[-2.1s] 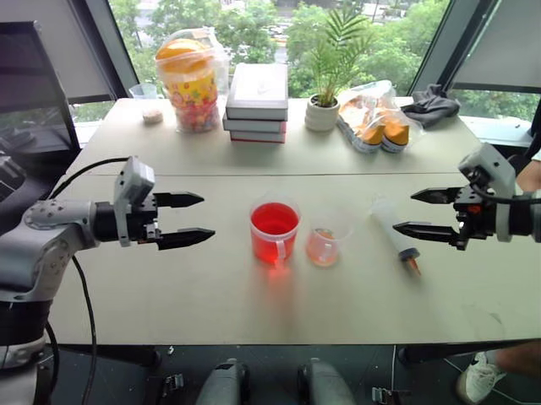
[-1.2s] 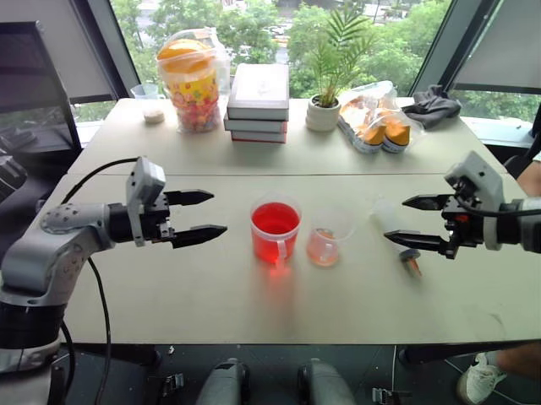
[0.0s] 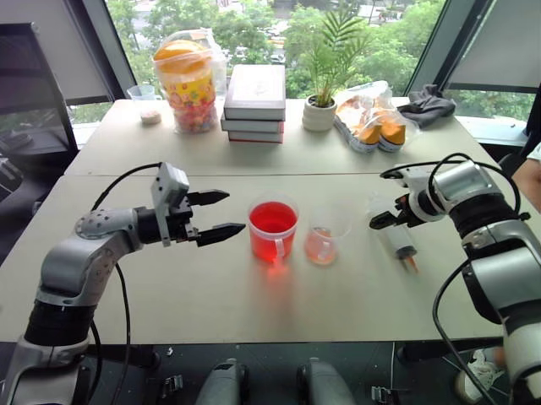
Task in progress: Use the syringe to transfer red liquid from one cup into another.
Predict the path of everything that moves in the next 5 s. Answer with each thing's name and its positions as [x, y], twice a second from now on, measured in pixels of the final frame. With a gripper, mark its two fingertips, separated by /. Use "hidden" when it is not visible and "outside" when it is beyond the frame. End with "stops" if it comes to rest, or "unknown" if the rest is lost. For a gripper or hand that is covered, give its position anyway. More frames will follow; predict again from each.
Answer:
large clear syringe with orange tip: [392, 229] [391, 204] [351, 116] [289, 137] [277, 167] [272, 184] [273, 182] [275, 179] [273, 174] [274, 159] [307, 129]
left gripper: [230, 194]/[246, 225] [226, 188]/[244, 219] [216, 174]/[232, 204] [216, 151]/[231, 180] [249, 140]/[264, 165] [274, 139]/[282, 152] [277, 139]/[283, 145] [277, 132]/[283, 138] [274, 123]/[282, 134] [254, 119]/[268, 147] [244, 120]/[259, 148]
right gripper: [395, 202]/[369, 225] [385, 185]/[370, 198] [352, 91]/[329, 102] [295, 119]/[269, 128] [284, 151]/[259, 163] [278, 169]/[254, 183] [280, 167]/[256, 182] [283, 168]/[258, 182] [281, 166]/[258, 181] [281, 149]/[256, 165] [314, 121]/[287, 133]

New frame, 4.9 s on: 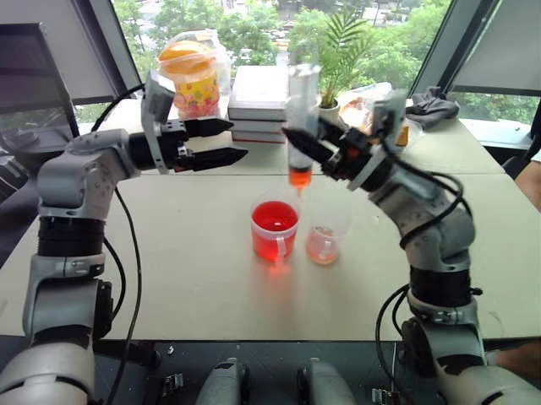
large clear syringe with orange tip: [302, 123] [327, 153] [342, 170] [342, 170] [341, 170] [336, 174] [335, 177] [337, 173] [334, 170] [397, 129] [405, 218]
left gripper: [234, 124]/[249, 152] [286, 101]/[301, 131] [330, 90]/[345, 117] [346, 104]/[354, 121] [354, 114]/[358, 124] [348, 121]/[352, 131] [346, 129]/[349, 139] [352, 121]/[360, 143] [296, 85]/[310, 113] [250, 143]/[267, 169] [242, 163]/[260, 189]
right gripper: [309, 116]/[281, 128] [334, 143]/[307, 154] [350, 159]/[324, 169] [350, 158]/[324, 168] [348, 157]/[322, 168] [343, 155]/[317, 166] [341, 154]/[315, 165] [346, 151]/[320, 160] [342, 149]/[315, 159] [402, 102]/[378, 111] [401, 193]/[383, 208]

